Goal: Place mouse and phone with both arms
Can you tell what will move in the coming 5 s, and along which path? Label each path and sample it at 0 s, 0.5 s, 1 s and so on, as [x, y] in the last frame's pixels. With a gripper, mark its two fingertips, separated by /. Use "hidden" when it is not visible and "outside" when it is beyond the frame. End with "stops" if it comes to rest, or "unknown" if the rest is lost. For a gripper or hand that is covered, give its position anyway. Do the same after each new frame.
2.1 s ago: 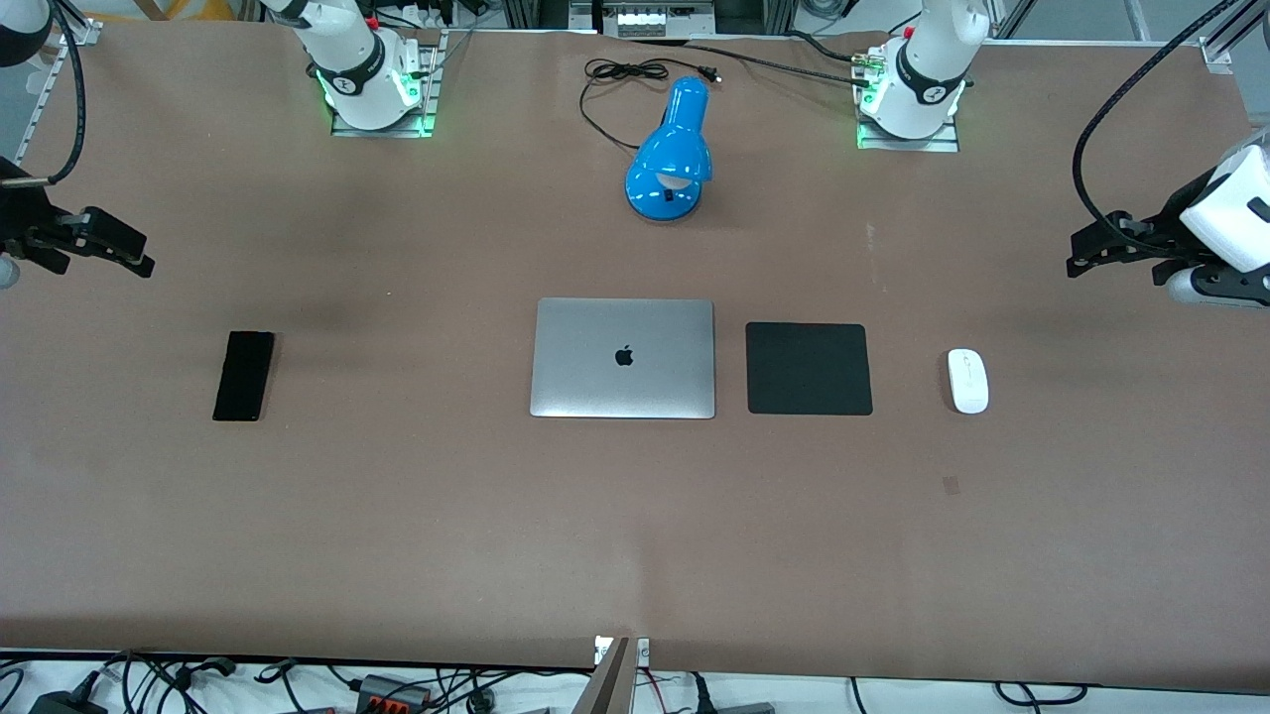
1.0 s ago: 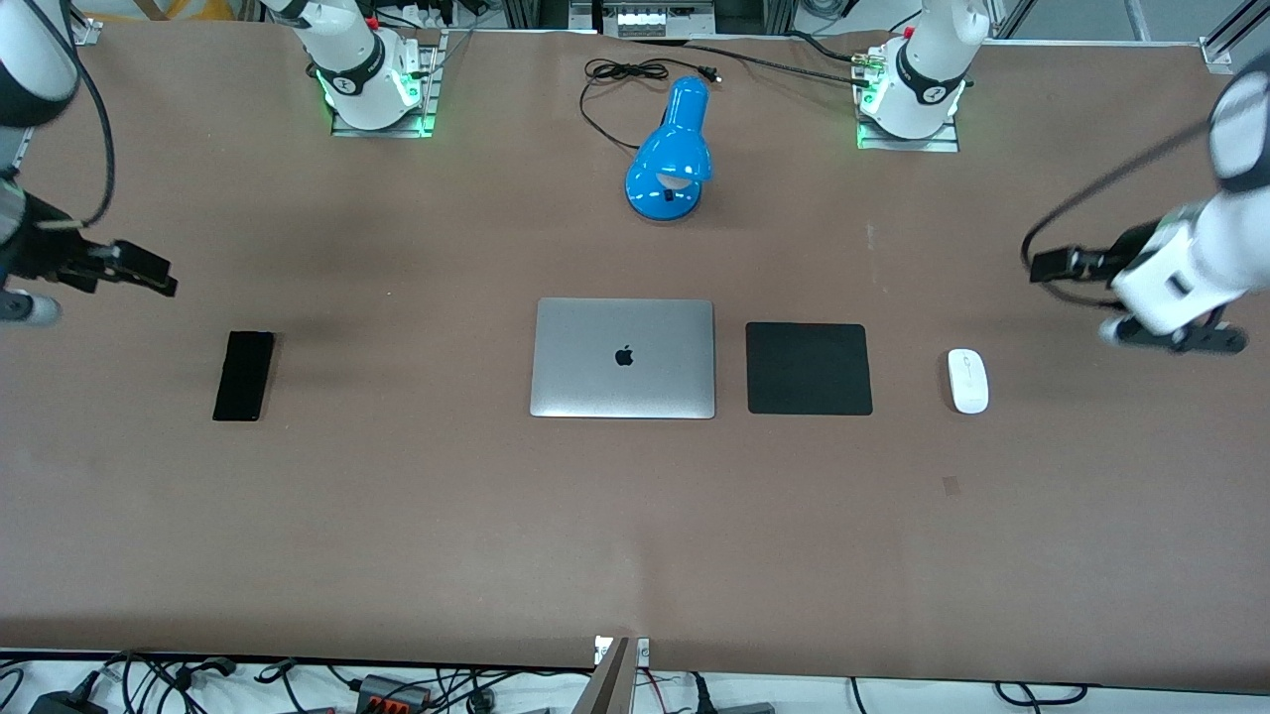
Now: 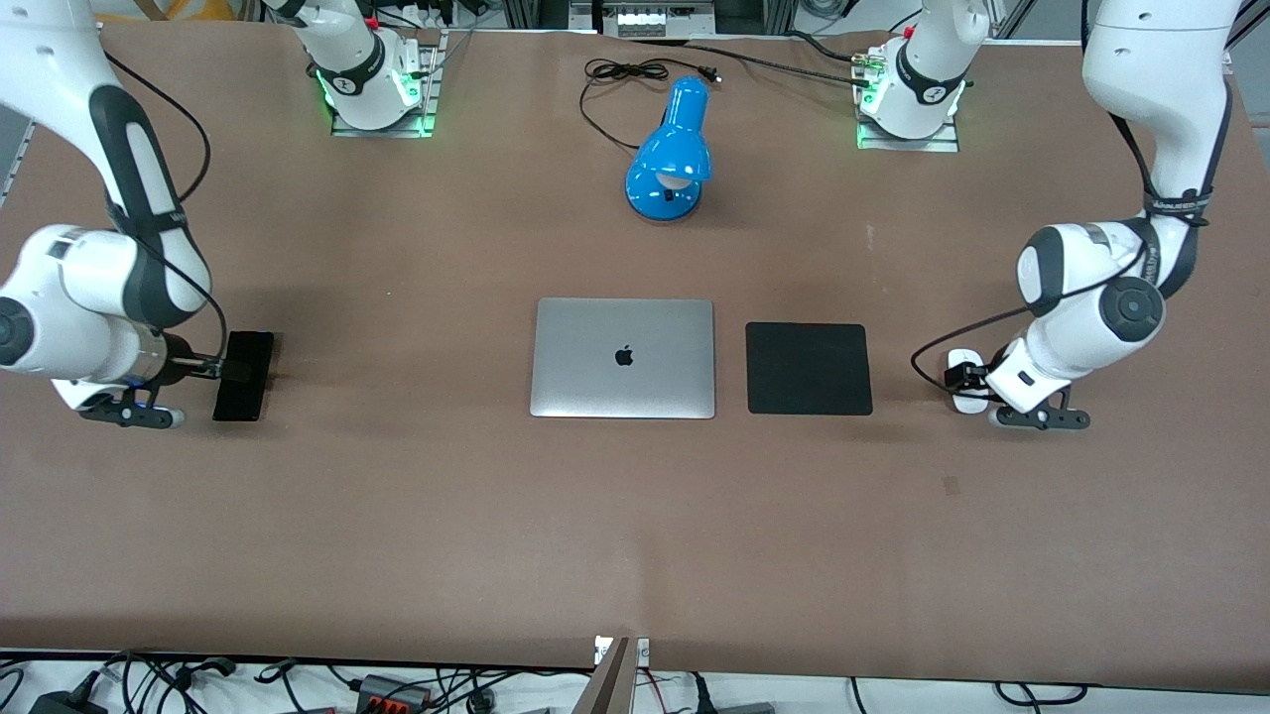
black phone: [244, 375] [244, 375] [242, 375] [240, 375] [240, 375] [246, 383] [308, 391] [405, 381] [461, 373] [484, 371] [488, 369]
white computer mouse: [968, 381] [968, 381] [970, 380] [938, 378] [851, 376] [810, 374] stops
robot's left gripper: [952, 389]/[1006, 392] [941, 386]/[992, 387] [946, 386]/[979, 388] [928, 378]/[963, 382] [814, 370]/[848, 371] [788, 376]/[820, 376] [796, 383]/[846, 380] [869, 399]/[928, 394] [984, 388]/[1055, 386] [1067, 315]/[1146, 316] [1095, 296]/[1173, 292]
robot's right gripper: [190, 365]/[243, 373] [208, 366]/[258, 374] [218, 365]/[266, 373] [214, 364]/[262, 373] [221, 366]/[260, 373] [222, 367]/[262, 373] [287, 391]/[328, 391] [394, 374]/[438, 375] [447, 366]/[489, 366] [462, 369]/[503, 368] [467, 366]/[508, 366]

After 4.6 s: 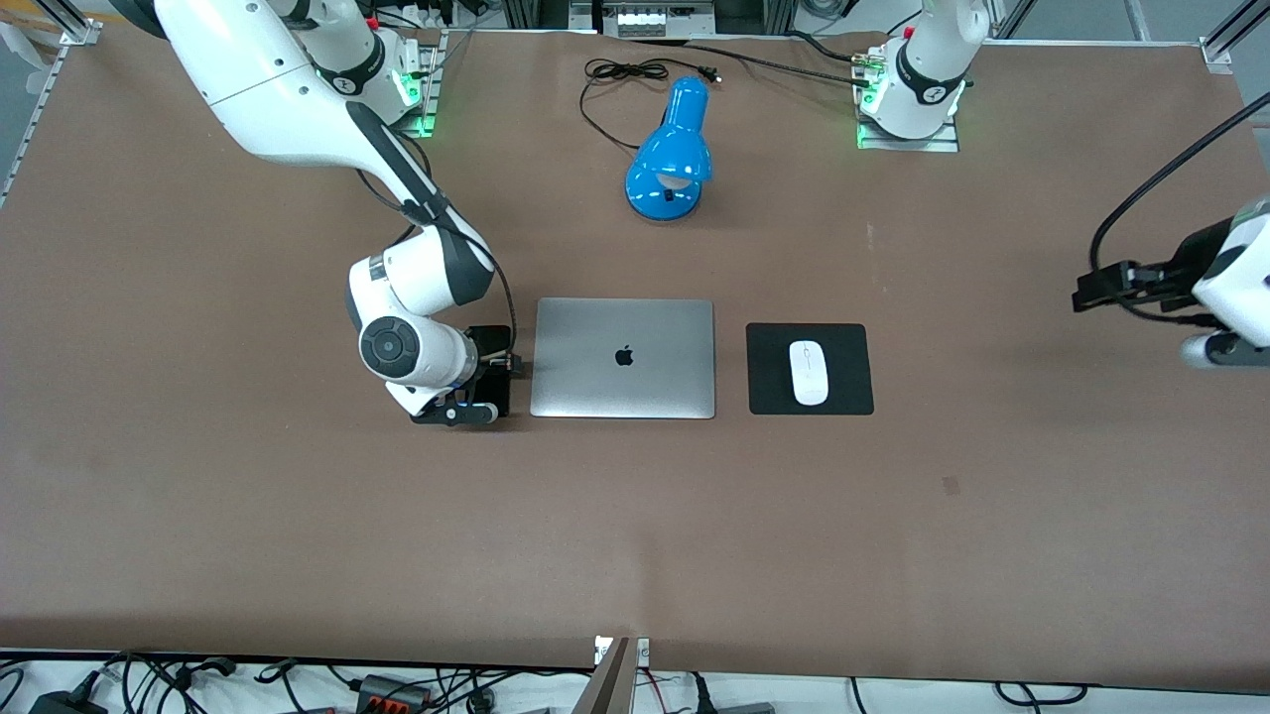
robot's left gripper: [1078, 303]/[1157, 303] [1095, 287]/[1171, 283] [1074, 268]/[1151, 271] stops
robot's right gripper: [466, 367]/[506, 367] [467, 366]/[507, 365] [471, 364]/[512, 363] [467, 361]/[508, 363] [461, 360]/[510, 362] [419, 369]/[477, 374] [307, 369]/[375, 378] [126, 360]/[204, 367] [19, 331]/[108, 336] [41, 294]/[127, 299] [73, 267]/[154, 271]

